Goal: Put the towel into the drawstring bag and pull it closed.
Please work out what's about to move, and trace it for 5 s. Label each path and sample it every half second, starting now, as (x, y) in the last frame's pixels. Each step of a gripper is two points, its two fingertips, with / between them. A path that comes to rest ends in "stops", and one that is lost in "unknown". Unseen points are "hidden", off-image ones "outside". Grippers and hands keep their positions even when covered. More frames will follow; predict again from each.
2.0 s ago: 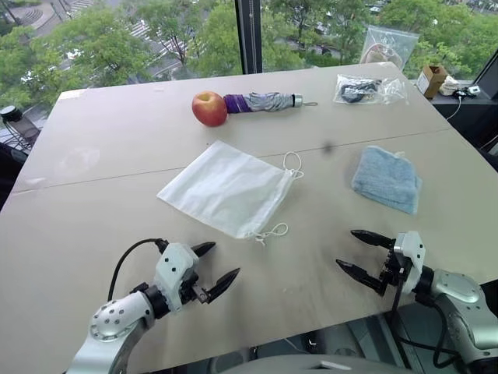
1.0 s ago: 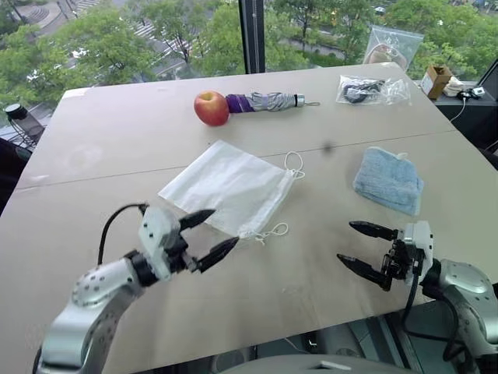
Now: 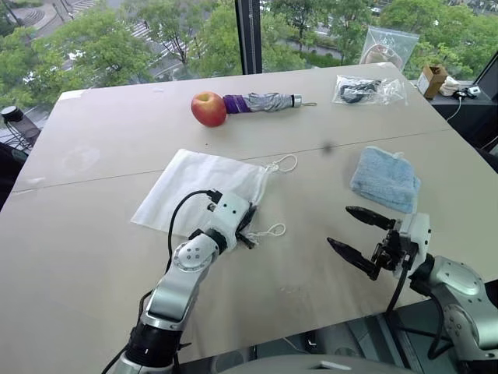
white drawstring bag: (204, 194) (207, 192) (210, 190) (210, 189) (211, 187) (216, 184) (219, 184) (210, 166) (225, 167) (232, 170) (239, 173)
blue towel: (387, 179) (387, 179) (387, 179) (380, 179) (372, 180) (280, 185) (278, 199) (246, 179) (257, 182) (263, 188) (268, 191)
left gripper: (254, 204)/(257, 206) (247, 192)/(249, 195) (236, 186)/(238, 189) (235, 180)/(238, 183) (233, 173)/(235, 176) (242, 171)/(244, 174) (254, 175)/(255, 178) (272, 176)/(274, 178) (272, 174)/(274, 177) (272, 170)/(274, 173) (272, 167)/(274, 170)
right gripper: (345, 208)/(327, 238) (354, 194)/(333, 223) (402, 164)/(370, 178) (384, 175)/(368, 182) (366, 183)/(363, 186) (291, 192)/(285, 196) (283, 200)/(279, 206) (255, 180)/(254, 184) (269, 177)/(267, 182) (266, 180)/(263, 185) (261, 173)/(258, 180)

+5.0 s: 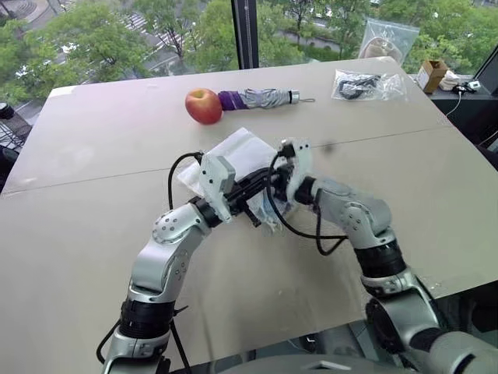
white drawstring bag: (239, 173) (245, 173) (245, 175) (250, 176) (258, 175) (258, 175) (258, 175) (268, 163) (278, 170) (277, 169) (275, 164)
blue towel: (268, 191) (270, 190) (272, 190) (274, 190) (278, 190) (275, 192) (276, 192) (284, 175) (296, 178) (298, 174) (296, 171)
left gripper: (272, 167)/(274, 170) (270, 167)/(272, 169) (272, 166)/(275, 169) (270, 166)/(272, 169) (265, 173)/(267, 176) (262, 174)/(265, 177) (262, 174)/(263, 177) (261, 175)/(262, 178) (240, 143)/(261, 157) (278, 210)/(294, 235) (300, 203)/(314, 228)
right gripper: (261, 173)/(258, 180) (300, 185)/(283, 196) (319, 173)/(300, 184) (316, 162)/(314, 164) (314, 171)/(307, 175) (335, 168)/(316, 186) (334, 158)/(328, 163) (352, 113)/(349, 117) (345, 121)/(342, 123) stops

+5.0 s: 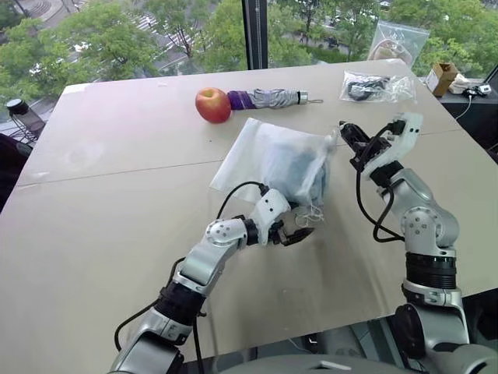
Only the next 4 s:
blue towel: (296, 171) (297, 174) (299, 172) (301, 167) (300, 171) (292, 175) (288, 175) (284, 176) (281, 175)
left gripper: (300, 203)/(314, 228) (296, 207)/(308, 225) (296, 213)/(308, 231) (304, 203)/(313, 215) (290, 205)/(292, 208) (254, 198)/(258, 202) (231, 189)/(240, 195) (208, 180)/(223, 188) (202, 185)/(226, 198)
right gripper: (342, 122)/(339, 124) (345, 122)/(342, 125) (344, 122)/(341, 125) (345, 122)/(342, 124) (348, 122)/(345, 125) (349, 130)/(344, 133) (341, 144)/(333, 151) (334, 158)/(323, 168) (338, 198)/(324, 217)

